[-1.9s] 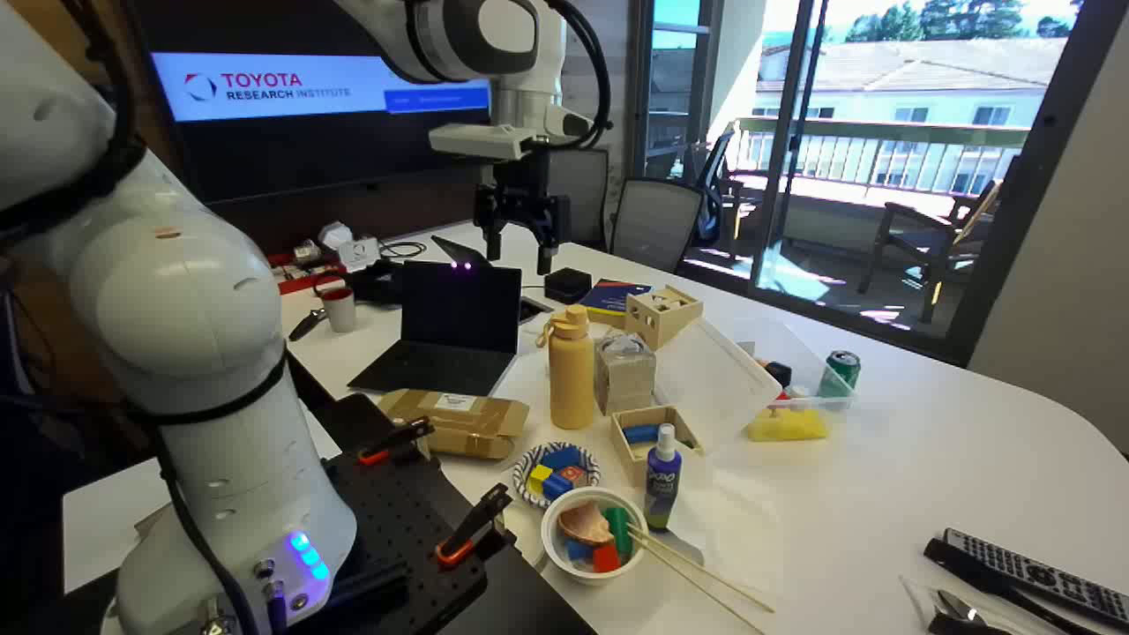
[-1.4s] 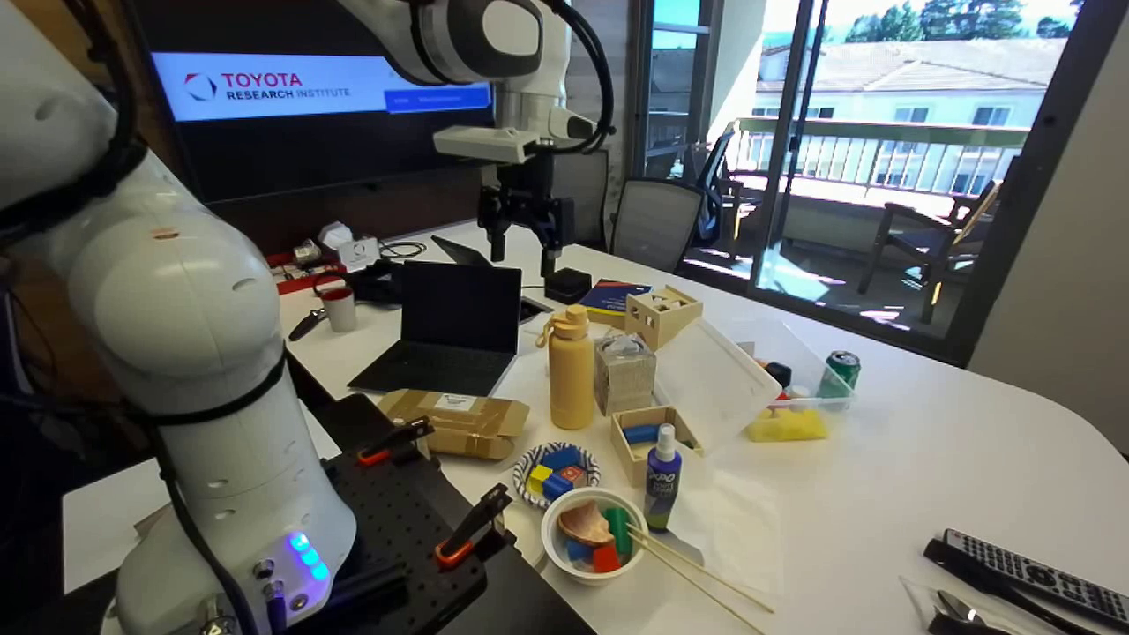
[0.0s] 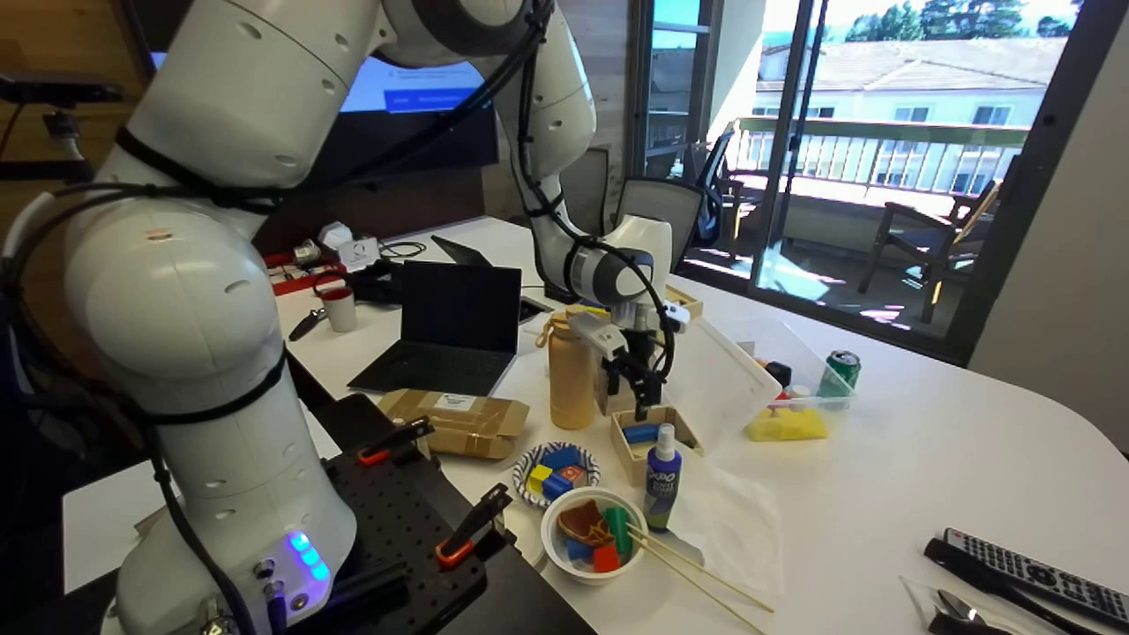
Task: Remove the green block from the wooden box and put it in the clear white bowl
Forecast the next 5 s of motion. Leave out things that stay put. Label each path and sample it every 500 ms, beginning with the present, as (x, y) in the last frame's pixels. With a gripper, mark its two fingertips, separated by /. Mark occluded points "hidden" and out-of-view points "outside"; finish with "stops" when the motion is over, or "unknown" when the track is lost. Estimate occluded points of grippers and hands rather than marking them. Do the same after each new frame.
gripper: (641, 418)/(614, 394) (645, 442)/(624, 415) (651, 446)/(633, 418) (662, 449)/(643, 421) (672, 452)/(652, 424) (673, 453)/(654, 425) (667, 452)/(649, 426) (667, 448)/(649, 424) (668, 452)/(651, 428) (667, 450)/(652, 430) (662, 439)/(656, 431)

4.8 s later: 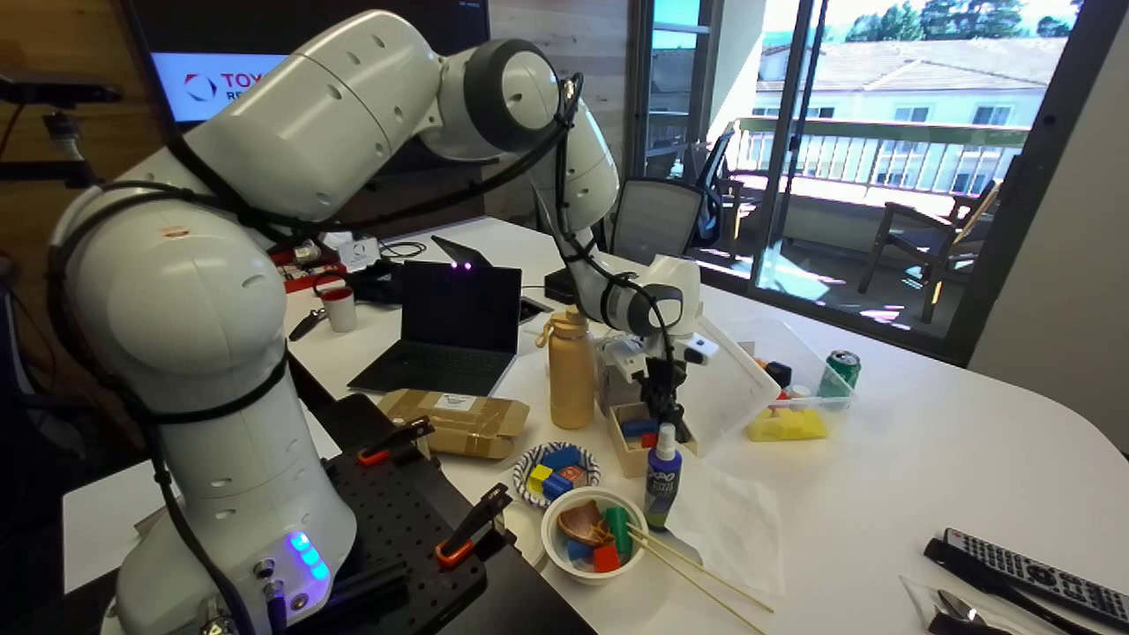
gripper: (663, 443)/(654, 431) (664, 445)/(654, 431) (668, 454)/(652, 429) (667, 458)/(653, 429) (668, 454)/(661, 438) (668, 454)/(658, 432) (659, 443)/(647, 424) (659, 429)/(645, 414) (665, 422)/(643, 403) stops

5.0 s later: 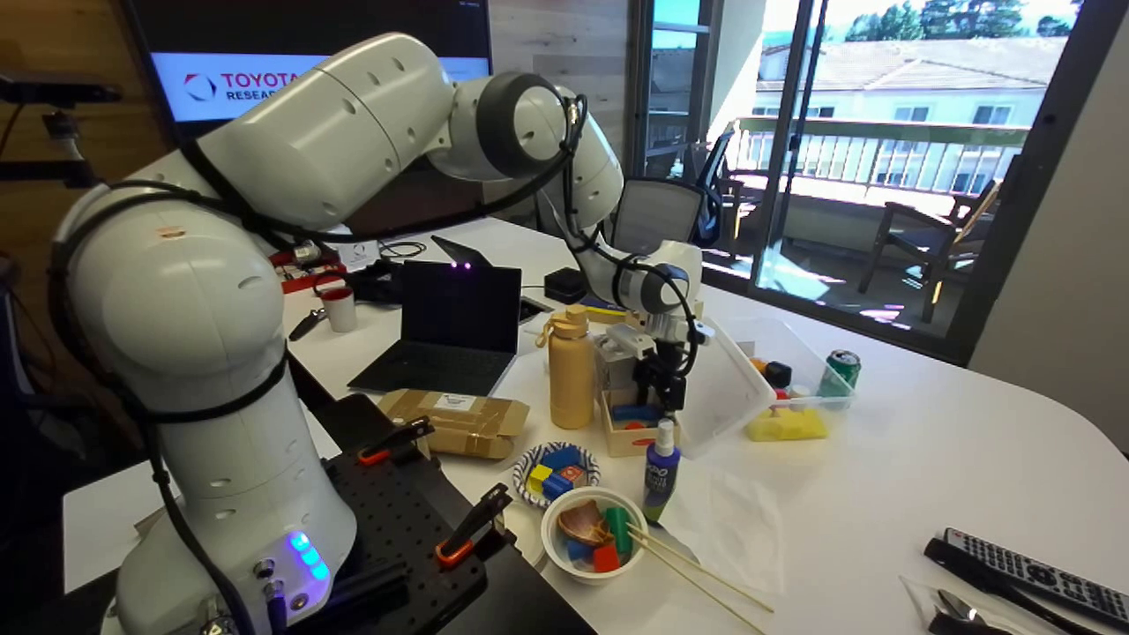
green block: hidden hidden (651, 423) (651, 422) (651, 420) (651, 415) (638, 403) (606, 405) (591, 428) (599, 462) (596, 483)
gripper: (664, 424)/(642, 405) (666, 432)/(644, 412) (662, 425)/(651, 415) (662, 423)/(653, 415) (664, 424)/(655, 415) (664, 411)/(655, 402) (653, 398)/(644, 389) (609, 401)/(604, 391) (595, 425)/(593, 413) (609, 463)/(610, 450) (602, 479)/(604, 466)

